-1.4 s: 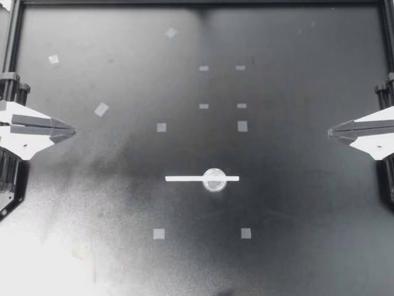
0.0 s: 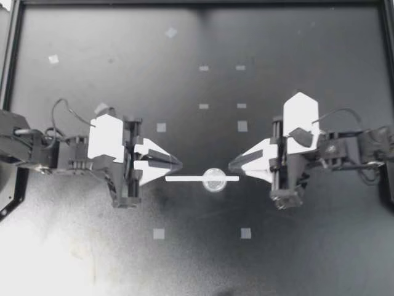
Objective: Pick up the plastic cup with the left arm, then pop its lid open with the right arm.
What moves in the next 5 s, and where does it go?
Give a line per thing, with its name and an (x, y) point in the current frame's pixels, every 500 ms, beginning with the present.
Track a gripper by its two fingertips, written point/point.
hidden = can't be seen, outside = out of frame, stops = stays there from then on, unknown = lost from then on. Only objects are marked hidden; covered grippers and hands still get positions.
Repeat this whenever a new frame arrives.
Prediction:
clear plastic cup: (214, 180) (214, 180) (214, 180) (214, 180) (214, 180) (214, 180) (212, 182) (211, 182) (210, 174) (209, 160) (208, 147)
clear plastic cup: (214, 181) (214, 181) (214, 181) (214, 181) (214, 181) (214, 181) (211, 183) (209, 182) (208, 174) (206, 163) (204, 158)
robot's left gripper: (174, 157)/(174, 169) (183, 158)/(183, 183) (189, 167)/(189, 195) (196, 166)/(196, 199) (201, 168)/(202, 200) (205, 164)/(206, 196) (207, 165)/(208, 196) (205, 166)/(206, 195) (204, 172)/(205, 185) (186, 133)/(187, 150) (201, 132)/(203, 148)
robot's right gripper: (237, 163)/(237, 163) (231, 170)/(231, 170) (226, 171)/(226, 171) (226, 176)/(226, 176) (223, 177)/(223, 177) (226, 179)/(226, 179) (233, 180)/(233, 180) (233, 179)/(233, 179) (232, 176)/(232, 176) (259, 144)/(257, 135) (241, 137)/(228, 140)

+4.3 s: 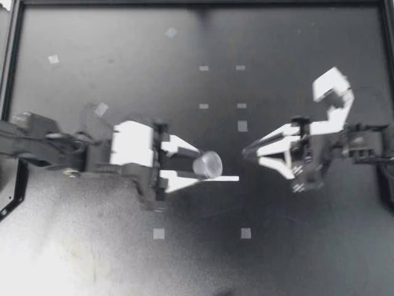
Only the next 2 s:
clear plastic cup: (209, 165) (208, 152) (208, 140) (210, 140) (212, 142)
clear plastic cup: (206, 165) (205, 160) (203, 155) (211, 218) (213, 224)
robot's left gripper: (203, 158)/(203, 173) (190, 127)/(192, 143) (204, 133)/(206, 149) (205, 133)/(207, 150) (207, 135)/(208, 151)
robot's right gripper: (250, 154)/(251, 147) (242, 142)/(232, 145) (293, 134)/(252, 129) (310, 153)/(295, 109) (291, 161)/(284, 113)

